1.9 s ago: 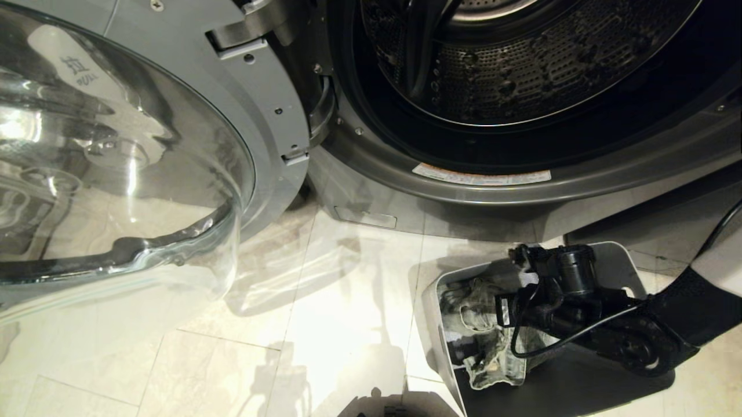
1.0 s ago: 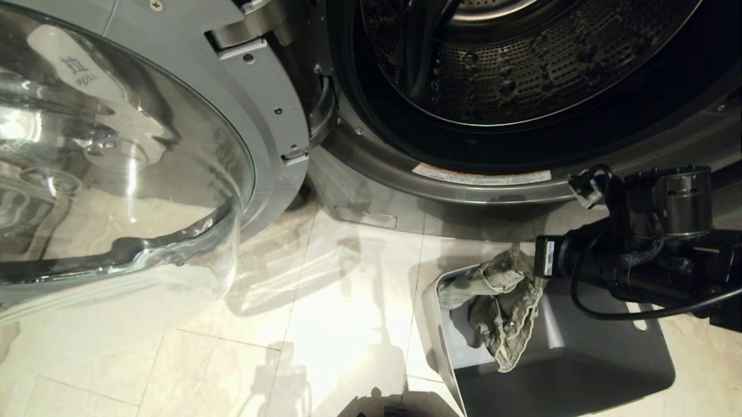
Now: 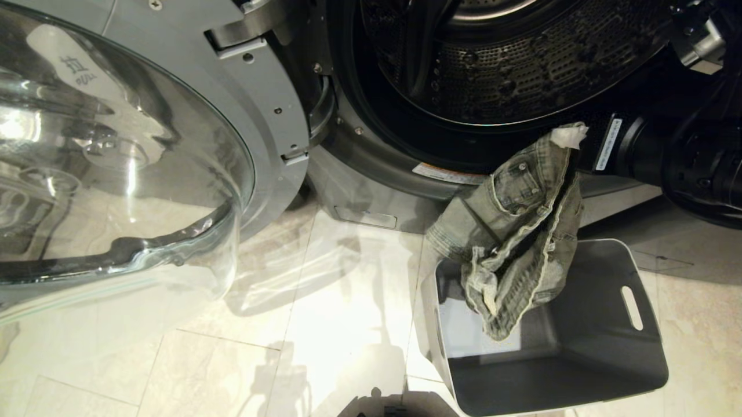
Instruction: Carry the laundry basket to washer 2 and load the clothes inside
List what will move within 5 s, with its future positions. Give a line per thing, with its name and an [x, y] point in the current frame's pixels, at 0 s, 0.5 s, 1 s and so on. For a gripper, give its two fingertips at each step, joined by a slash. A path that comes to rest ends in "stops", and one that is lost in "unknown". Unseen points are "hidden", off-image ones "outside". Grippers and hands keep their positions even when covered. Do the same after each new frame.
grey-green denim shorts: [514, 225] [521, 204] [529, 183] [519, 176] [506, 171] [494, 166] [489, 164] [491, 155] [499, 130] [506, 120] [495, 129]
robot's right gripper: [558, 125]/[561, 125] [573, 90]/[576, 90] [579, 36]/[583, 35] outside outside [483, 18]/[487, 17] outside outside outside outside outside

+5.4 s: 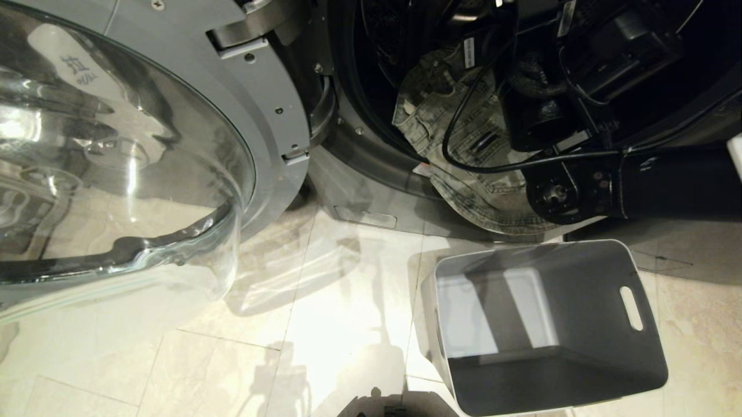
grey-green denim shorts: [487, 136] [489, 139] [489, 139] [489, 139] [489, 139] [490, 146] [493, 158] [501, 143] [511, 122] [515, 109] [510, 114]
robot's right gripper: outside [507, 33]/[511, 32] [518, 30]/[522, 29] [521, 27]/[525, 26] [521, 27]/[525, 26] [520, 28]/[524, 27] [523, 22]/[527, 20] outside outside outside outside

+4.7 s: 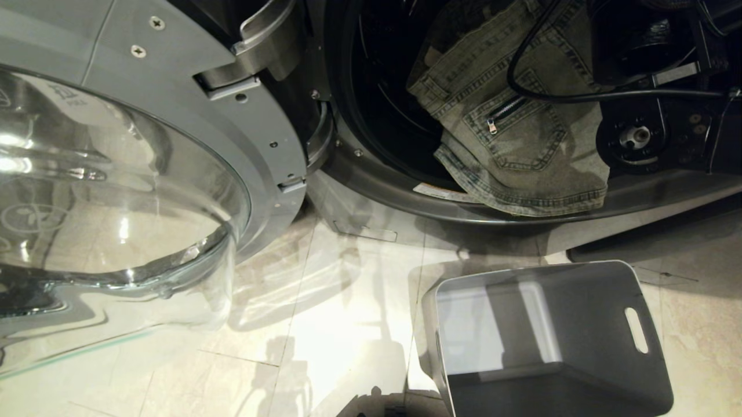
robot's right gripper: outside outside [497, 35]/[501, 34] [494, 53]/[498, 52] [496, 50]/[503, 48] [484, 28]/[534, 10] [455, 76]/[520, 53] [460, 123]/[531, 97] [470, 180]/[540, 157] [458, 203]/[521, 181] [459, 188]/[524, 167]

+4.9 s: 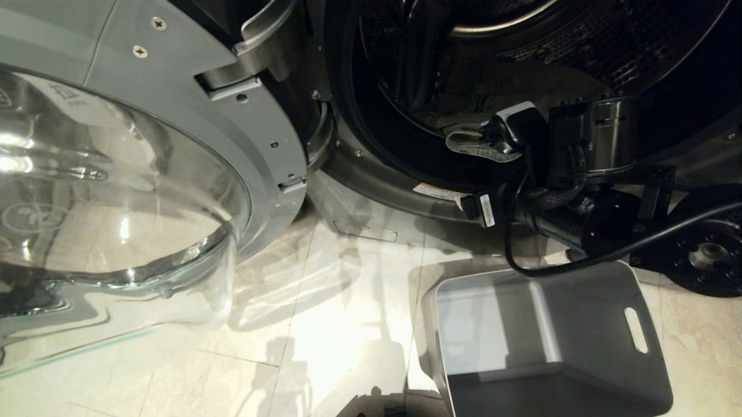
grey-green denim shorts: [512, 109] [512, 109] [512, 109] [512, 109] [512, 107] [508, 100] [504, 92] stops
robot's right gripper: [456, 188]/[522, 166] [475, 192]/[538, 173] [479, 168]/[533, 154] [503, 167]/[505, 167] [493, 155]/[496, 155] [496, 136]/[498, 135] [496, 94]/[498, 93] [489, 45]/[492, 45] [481, 73]/[484, 72] [489, 160]/[492, 159] [472, 227]/[474, 225]

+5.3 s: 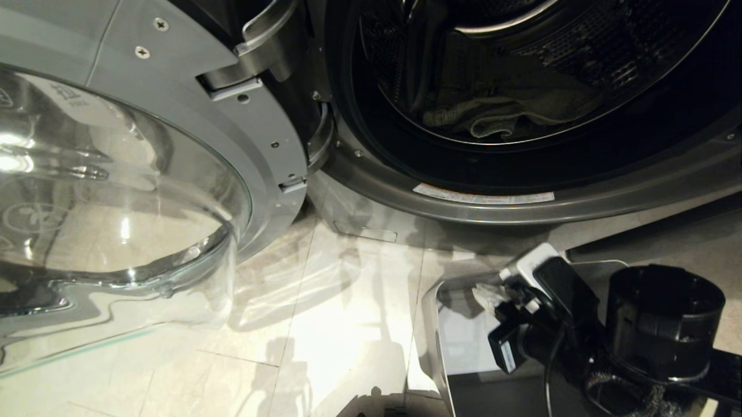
robot's right gripper: [477, 288]/[479, 287] [531, 356]/[533, 355] [629, 314]/[631, 313] outside outside outside outside stops

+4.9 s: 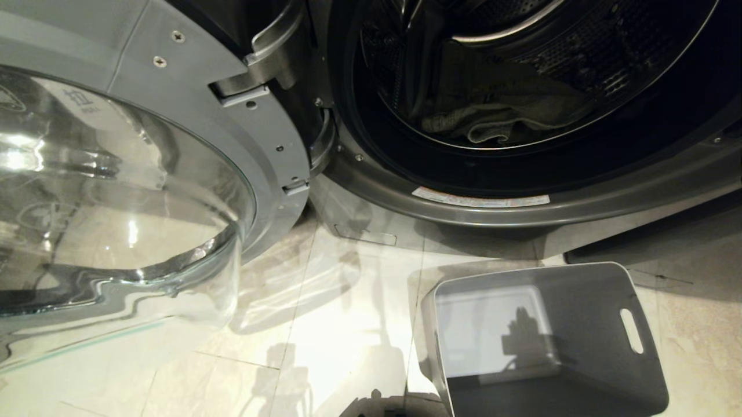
grey-green denim shorts: [500, 98] [486, 128] [475, 154] [466, 178] [459, 199] [454, 213] stops

